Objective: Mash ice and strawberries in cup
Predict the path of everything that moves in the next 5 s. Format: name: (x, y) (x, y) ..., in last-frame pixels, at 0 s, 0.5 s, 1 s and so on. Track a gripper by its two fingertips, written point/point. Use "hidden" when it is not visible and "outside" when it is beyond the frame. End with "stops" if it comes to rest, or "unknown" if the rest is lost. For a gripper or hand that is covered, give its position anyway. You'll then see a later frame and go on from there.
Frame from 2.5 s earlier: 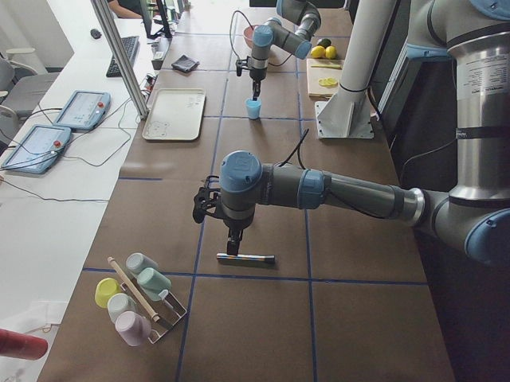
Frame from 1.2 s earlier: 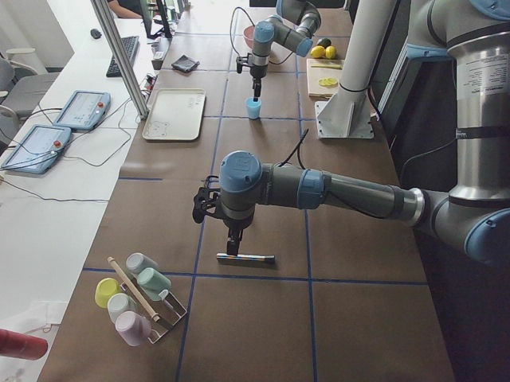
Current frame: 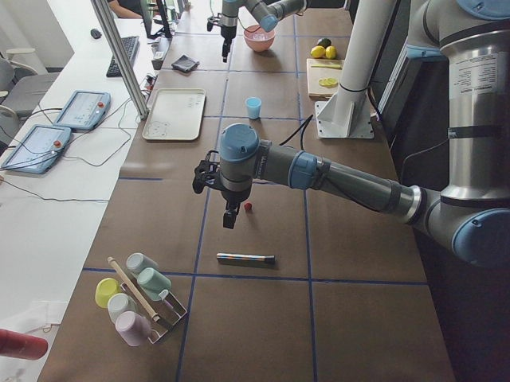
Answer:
small red strawberry: (248, 207) (248, 207) (248, 207) (248, 207) (248, 207) hidden (248, 207) (248, 205) (248, 204) (247, 166) (246, 127)
robot's left gripper: (231, 225)/(238, 199) (228, 201)/(234, 177) (236, 187)/(239, 167) (238, 198)/(239, 179) (244, 211)/(244, 192) (248, 214)/(248, 195) (248, 214)/(249, 198) (248, 213)/(248, 201) (248, 208)/(248, 202) (248, 176)/(248, 170) (247, 129)/(246, 124)
robot's right gripper: (224, 63)/(227, 53) (220, 55)/(223, 44) (221, 32)/(221, 23) (229, 17)/(228, 10) (237, 11)/(236, 5) (238, 10)/(237, 4) (238, 9)/(237, 3) (238, 9)/(237, 3) (238, 8)/(237, 3) (242, 7)/(241, 2) (249, 1)/outside

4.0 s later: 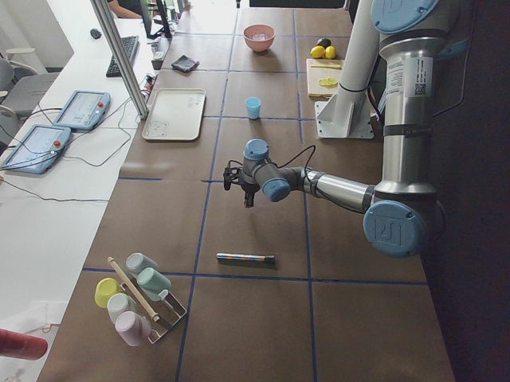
small red strawberry: (248, 204) (247, 164) (246, 127) hidden hidden hidden hidden hidden hidden hidden hidden
robot's left gripper: (248, 207)/(248, 201) (248, 173)/(248, 167) (247, 127)/(246, 122) (250, 105)/(249, 100) (257, 101)/(256, 96) (256, 100)/(254, 95) (252, 103)/(251, 99) (253, 104)/(250, 93) (251, 100)/(247, 86) (243, 116)/(243, 101) (228, 154)/(233, 138)
robot's right gripper: (238, 8)/(237, 2) (242, 7)/(241, 1) (249, 1)/outside outside stops

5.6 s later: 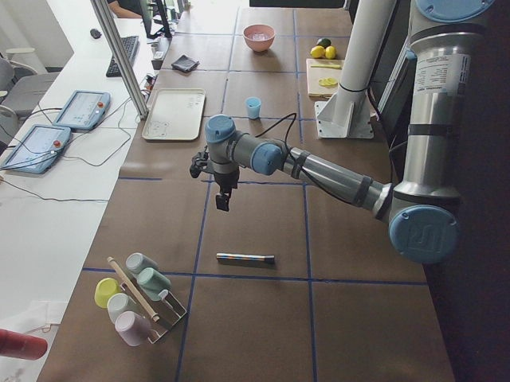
steel muddler with black tip: (246, 258) (246, 258) (246, 258) (246, 258) (246, 258) (246, 258) (245, 245) (238, 221) (217, 172) (216, 129) (225, 98)
robot's left gripper: (226, 210)/(234, 189) (225, 242)/(230, 220) (223, 265)/(226, 242) (230, 266)/(231, 244) (231, 266)/(233, 244) (233, 266)/(234, 249) (233, 258)/(234, 251) (228, 229)/(229, 222) (202, 174)/(205, 167) (201, 121)/(205, 116) (214, 86)/(218, 81)

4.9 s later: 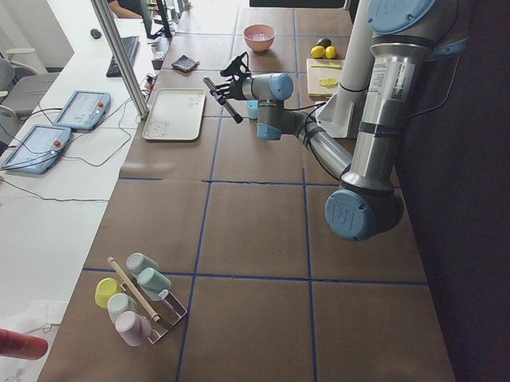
steel muddler with black tip: (223, 100) (228, 93) (234, 86) (239, 78) (243, 77) (245, 79) (247, 82) (248, 85) stops
robot's left gripper: (211, 93)/(215, 89) (220, 70)/(225, 66) (226, 70)/(231, 66) (231, 70)/(235, 66) (236, 69)/(239, 65) (237, 71)/(240, 67) (240, 74)/(243, 70) (240, 77)/(244, 73) (240, 80)/(243, 76) stops

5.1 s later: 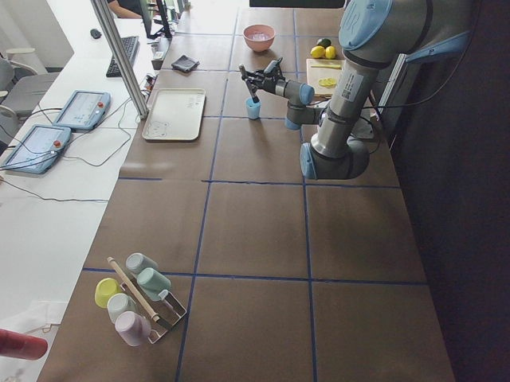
steel muddler with black tip: (249, 85) (241, 85) (232, 85) (224, 107) (218, 150) (222, 190) (228, 224) (234, 254) (238, 255) (241, 256) (242, 257)
robot's left gripper: (242, 77)/(245, 73) (236, 58)/(240, 53) (224, 62)/(228, 57) (205, 101)/(208, 95) (202, 152)/(204, 145) (209, 193)/(209, 185) (219, 236)/(220, 229) (222, 260)/(223, 252) (224, 259)/(225, 252) (228, 258)/(229, 251) (228, 265)/(231, 244)

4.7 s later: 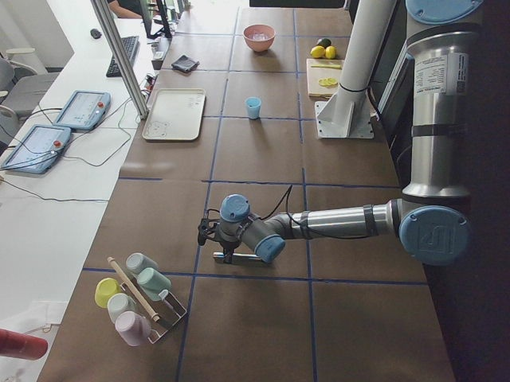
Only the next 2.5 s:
robot's left gripper: (228, 261)/(230, 249) (229, 264)/(233, 242) (224, 268)/(231, 243) (223, 274)/(232, 247) (227, 282)/(234, 253) (231, 283)/(237, 254)

